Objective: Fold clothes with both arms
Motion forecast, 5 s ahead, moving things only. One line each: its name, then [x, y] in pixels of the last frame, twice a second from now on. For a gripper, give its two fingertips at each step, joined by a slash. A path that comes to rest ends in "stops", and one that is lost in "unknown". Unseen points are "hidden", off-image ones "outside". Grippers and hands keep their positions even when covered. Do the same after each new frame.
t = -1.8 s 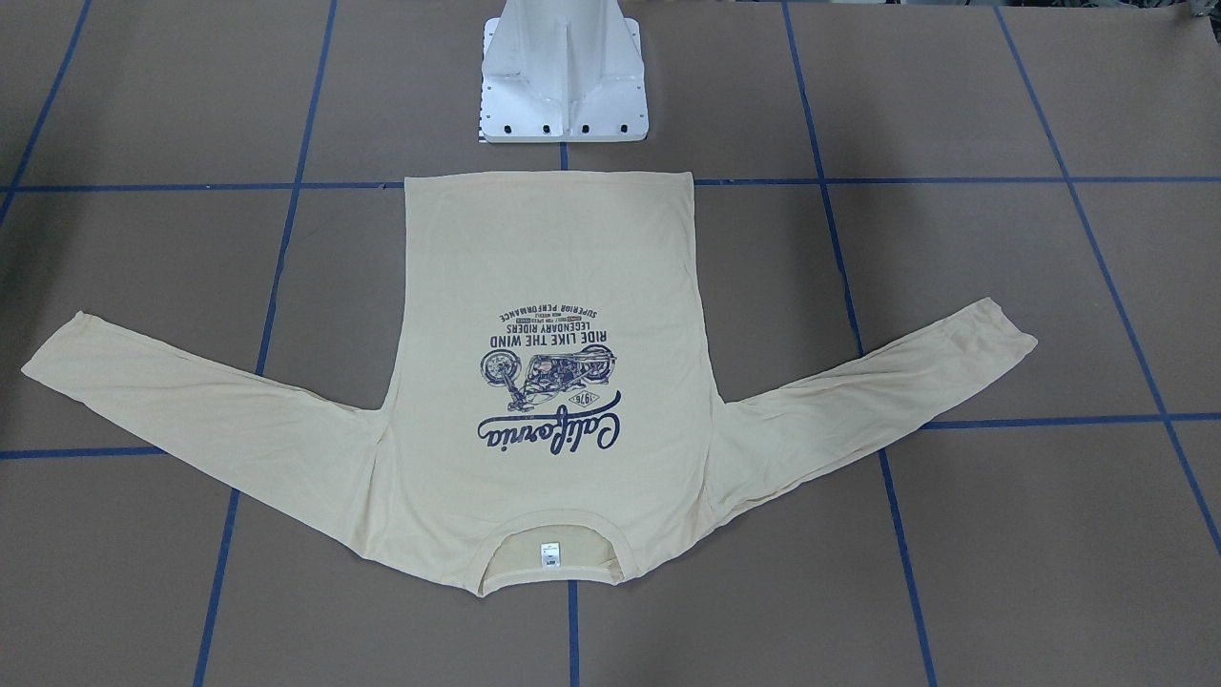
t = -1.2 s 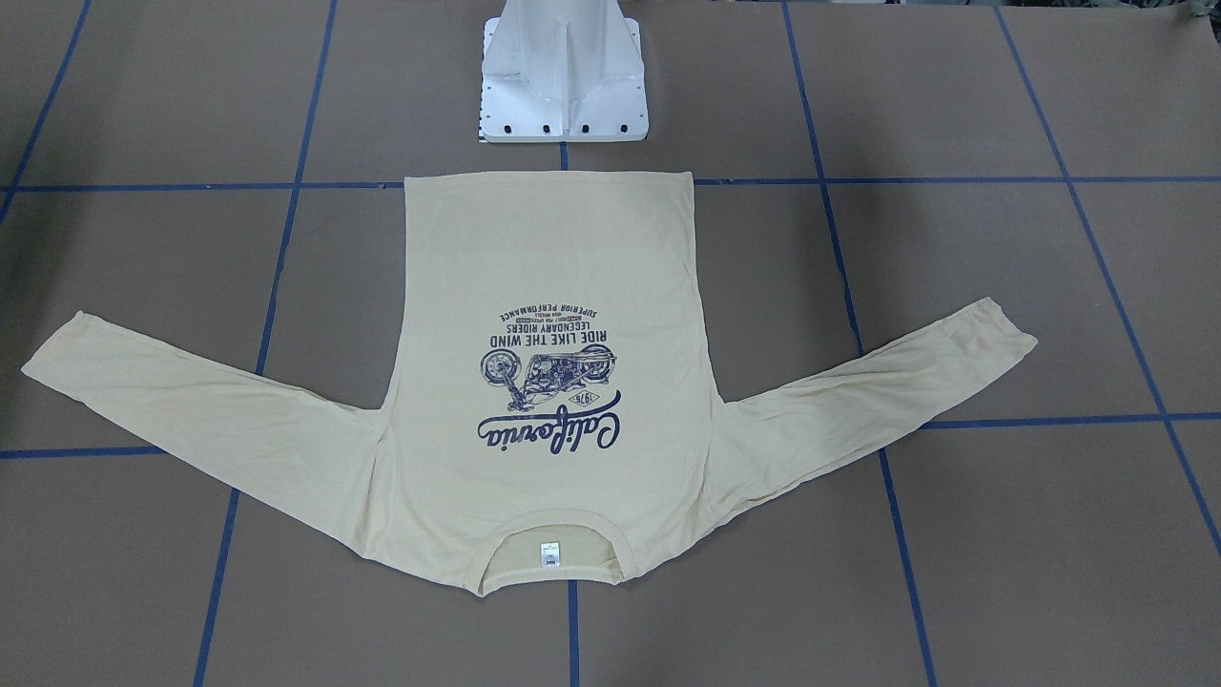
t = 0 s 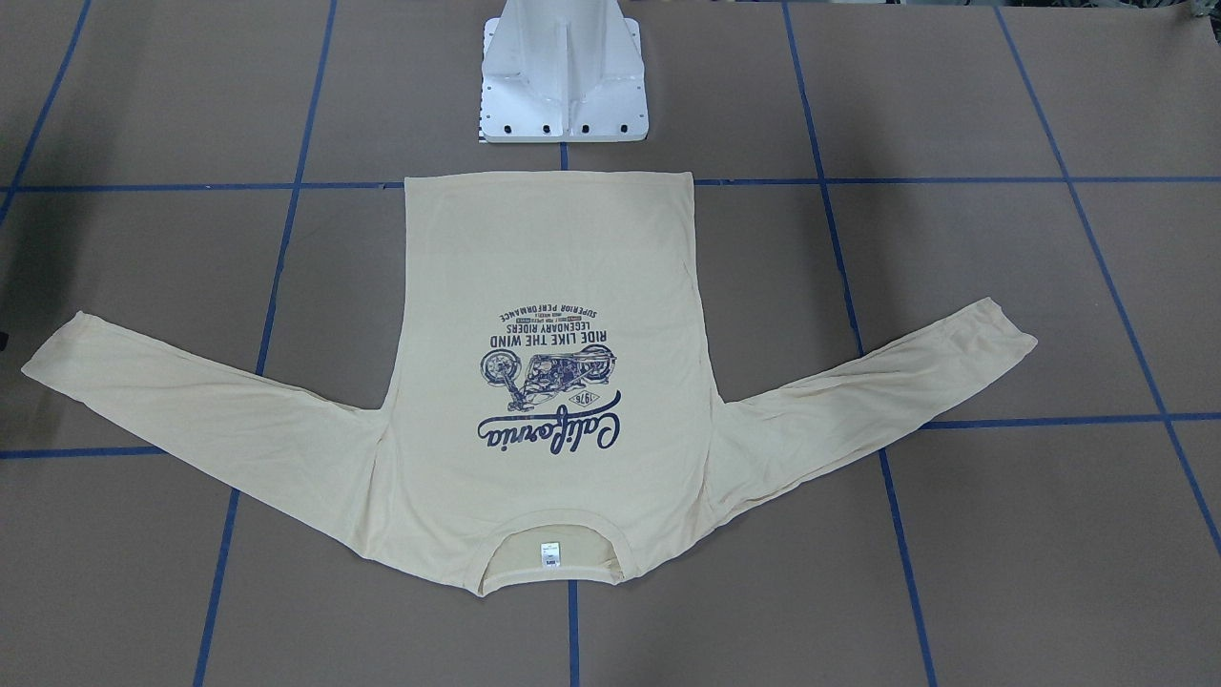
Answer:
cream long-sleeve shirt: [544, 389] [544, 389] [544, 389] [544, 389] [544, 389] [544, 389] [547, 390] [554, 391] [565, 390] [578, 389] [589, 387]
robot's right gripper: [7, 344]/outside [47, 366]/outside [54, 368]/outside [61, 369]/[3, 373] [62, 374]/[14, 376] [57, 374]/[34, 376] [48, 370]/[47, 370] [108, 395]/[108, 395] [414, 423]/[413, 423] [641, 451]/[640, 451] [743, 414]/[742, 414]

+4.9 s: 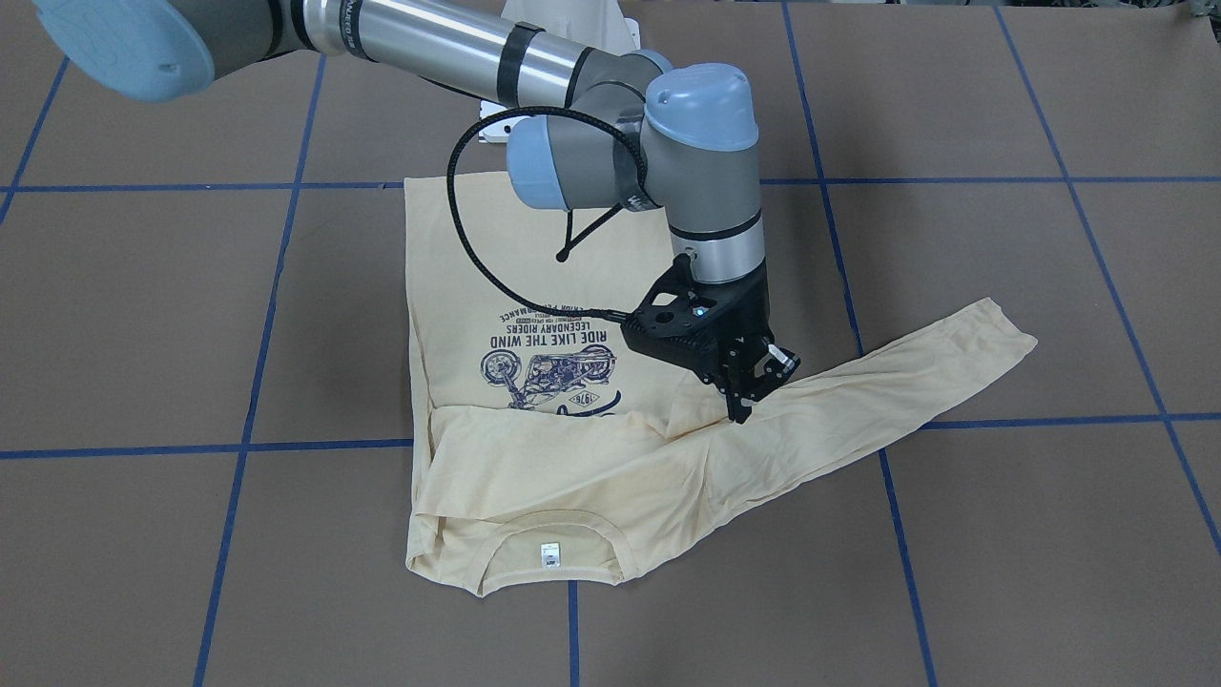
robot's left gripper: outside outside outside/[1182, 189] [1182, 262]/[1115, 240] [1128, 306]/[1070, 289] [1098, 341]/[1051, 328] [1063, 347]/[1020, 334] [1042, 345]/[1008, 335] [1033, 343]/[1013, 337] [991, 322]/[991, 321] [836, 280]/[836, 280]
robot's right gripper: [739, 420]/[738, 419] [774, 404]/[768, 402] [834, 410]/[769, 392] [748, 404]/[674, 378] [585, 396]/[523, 370] [516, 367]/[459, 345] [481, 360]/[424, 341] [472, 359]/[413, 341] [468, 357]/[410, 340] [458, 354]/[400, 336] [364, 362]/[303, 347]

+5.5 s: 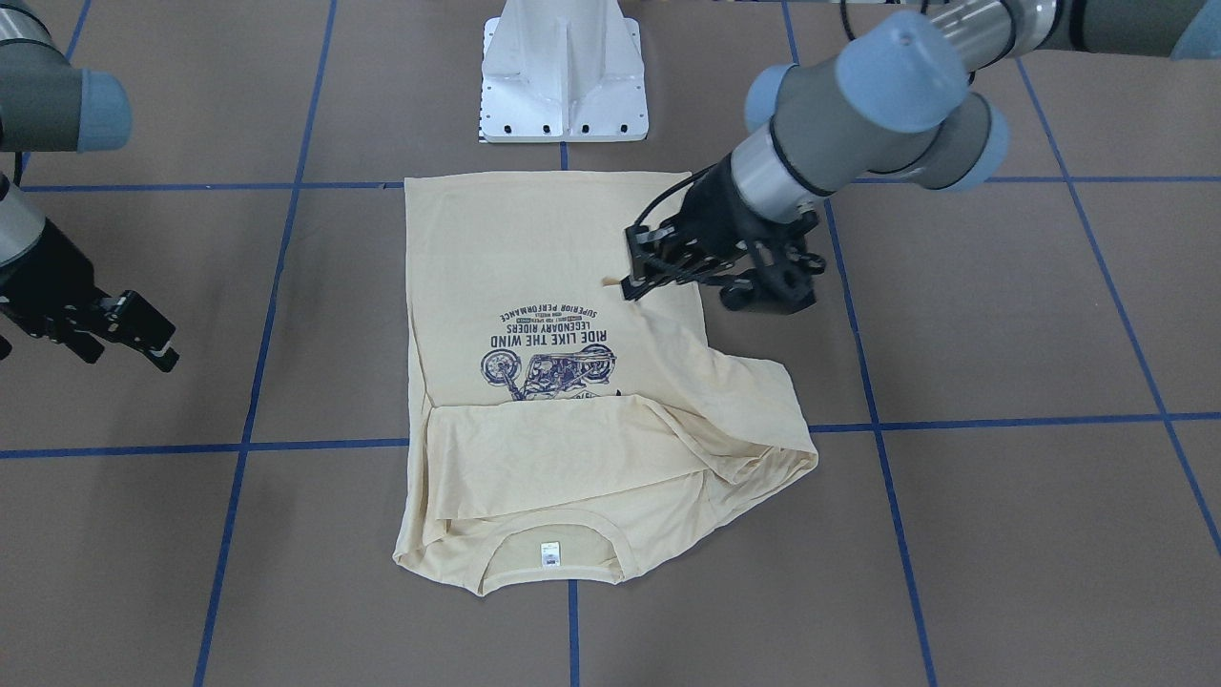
robot's left gripper: [633, 293]/[632, 293] [471, 417]/[470, 417] [428, 447]/[427, 447] [413, 451]/[399, 454] [486, 397]/[422, 402] [640, 340]/[588, 330] [703, 340]/[654, 331] stops
robot's right gripper: [179, 366]/[109, 358] [125, 355]/[52, 350] [123, 357]/[50, 351] [128, 359]/[56, 352] [276, 331]/[217, 320] [415, 240]/[372, 223] [439, 210]/[399, 188] [437, 214]/[399, 191] [435, 211]/[399, 187] [433, 209]/[403, 187] [424, 201]/[413, 193]

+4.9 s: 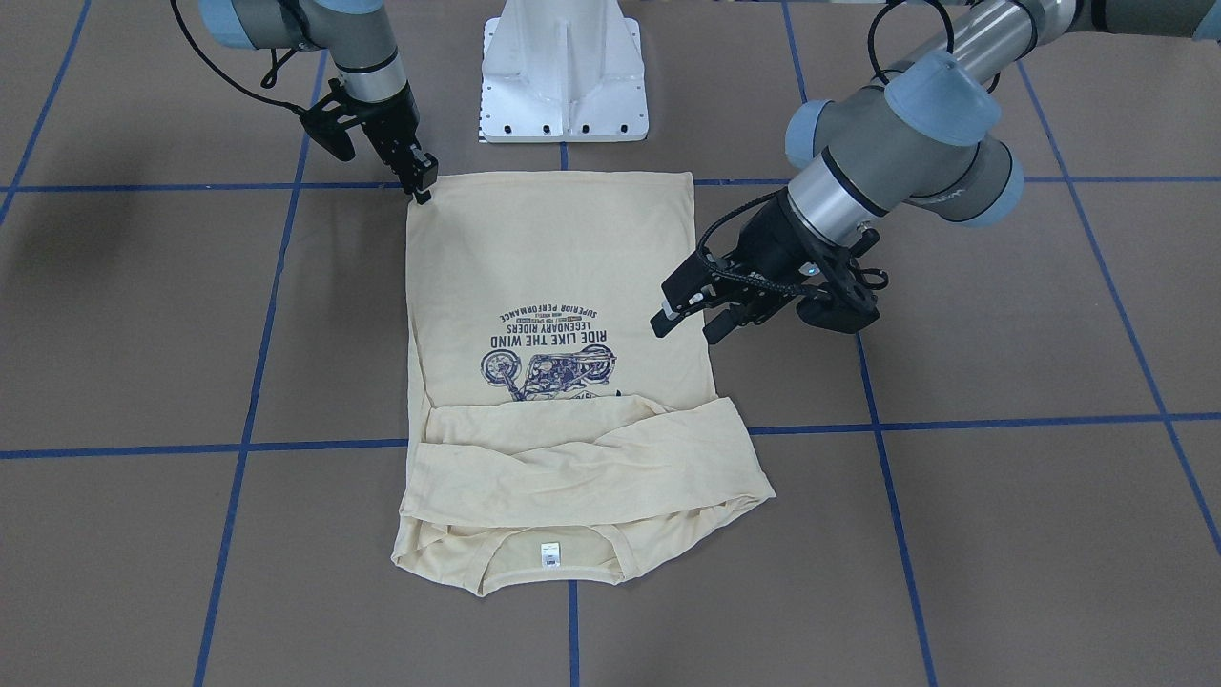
cream long-sleeve shirt: [559, 384] [554, 375] [551, 370] [549, 366] [549, 366] [549, 366] [549, 365] [549, 365] [549, 353] [548, 333] [548, 331]
robot's left gripper: [704, 341]/[656, 332] [736, 325]/[689, 318] [759, 254]/[713, 257] [707, 189]/[666, 202] [689, 159]/[653, 172] [685, 159]/[654, 171] [681, 164]/[657, 172] [675, 168]/[664, 172] [675, 164]/[675, 164] [694, 127]/[694, 127] [681, 109]/[681, 109]
robot's right gripper: [428, 203]/[410, 190] [405, 186]/[404, 186] [402, 174]/[402, 174] [404, 172]/[404, 172] [404, 172]/[403, 171] [404, 171]/[404, 170] [404, 170]/[404, 169] [404, 169]/[404, 169] [410, 162]/[409, 162] [420, 136]/[420, 136] [405, 132]/[404, 132]

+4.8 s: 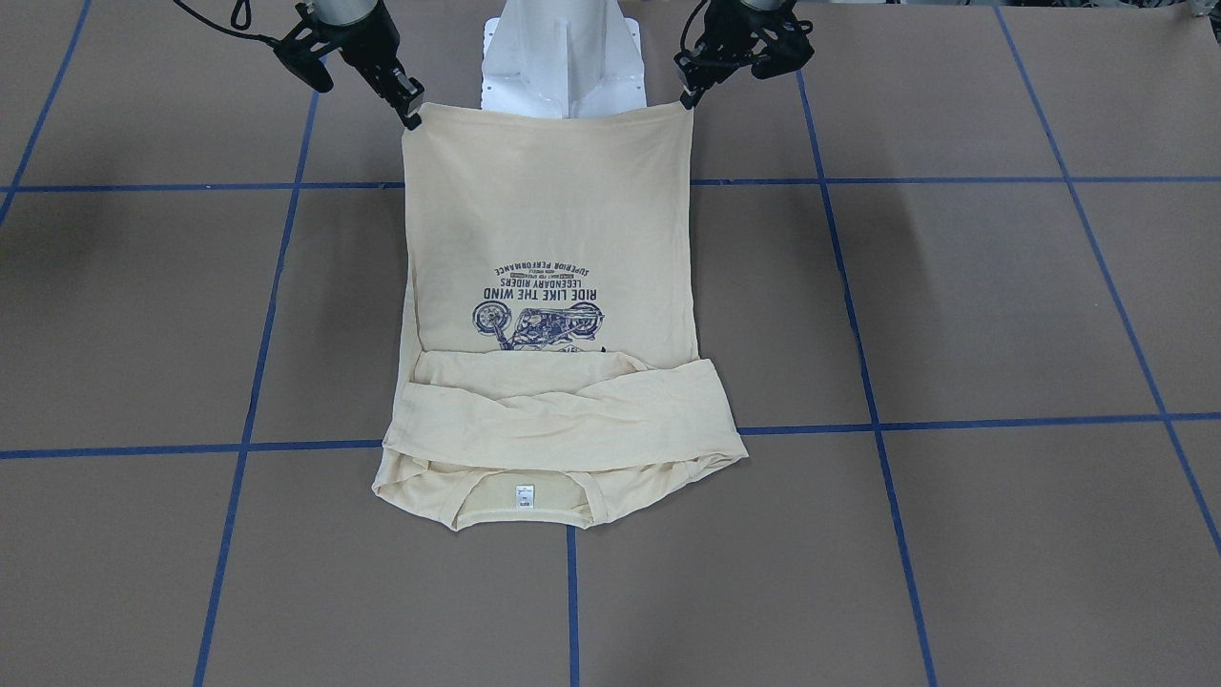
cream long-sleeve shirt: [547, 321] [549, 346] [550, 371] [552, 396] [554, 411] stops
robot's left gripper: [685, 108]/[684, 108] [689, 134]/[689, 134] [709, 225]/[708, 225] [735, 309]/[734, 309] [728, 417]/[728, 417] [736, 468]/[735, 468] [748, 480]/[745, 481] [763, 478]/[737, 484] [767, 468]/[739, 474] [773, 460]/[745, 465] [769, 455]/[740, 459]
robot's right gripper: [414, 127]/[414, 127] [405, 166]/[404, 165] [385, 268]/[385, 268] [371, 379]/[371, 379] [390, 500]/[389, 499] [395, 523]/[395, 523] [404, 527]/[402, 526] [409, 539]/[371, 512] [396, 426]/[347, 391] [439, 341]/[400, 311] [433, 341]/[398, 309]

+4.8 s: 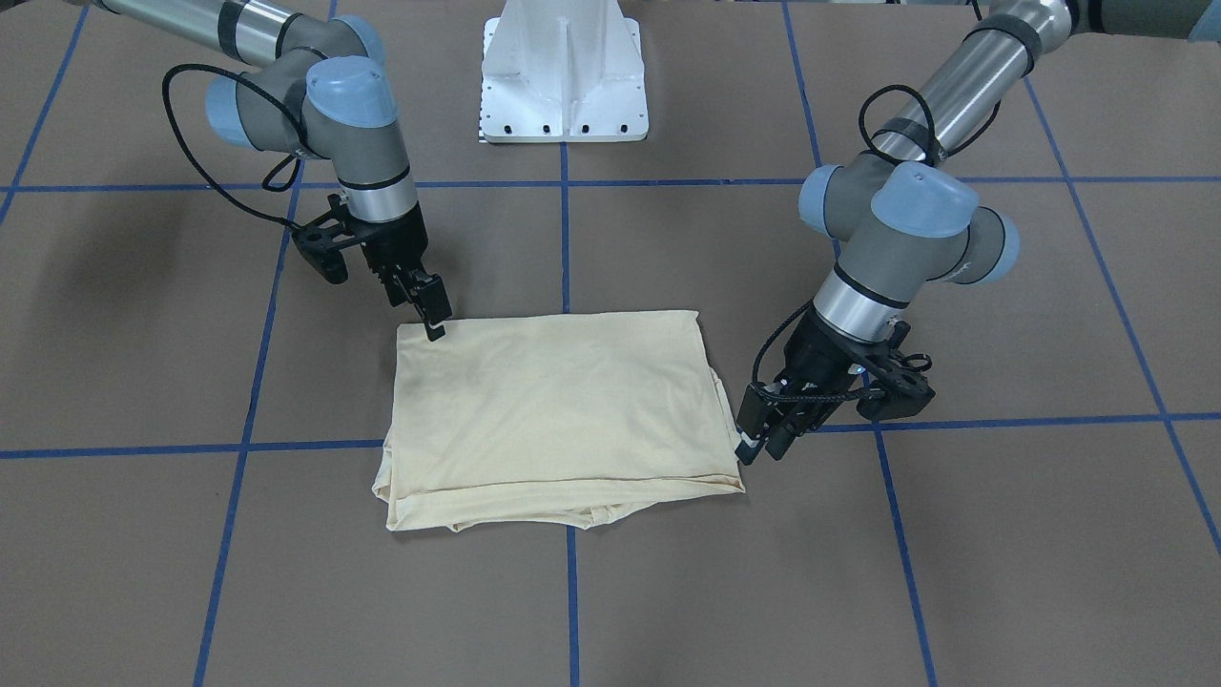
cream long-sleeve shirt: [557, 416] [557, 416] [557, 416] [551, 401] [528, 343] [506, 286] [488, 242] stops
robot's left gripper: [770, 457]/[742, 461] [773, 452]/[745, 456] [781, 451]/[754, 455] [785, 451]/[757, 455] [773, 441]/[745, 444] [742, 406]/[713, 405] [719, 371]/[690, 371] [701, 299]/[671, 303] [665, 260]/[635, 267] [654, 245]/[625, 253] [646, 237]/[622, 245]
robot's right gripper: [436, 338]/[401, 306] [431, 345]/[398, 313] [428, 347]/[402, 320] [415, 338]/[413, 336] [408, 287]/[406, 286] [434, 154]/[432, 152] [427, 101]/[412, 91] [415, 161]/[371, 127] [384, 269]/[334, 236] [388, 303]/[339, 271] [385, 307]/[336, 274]

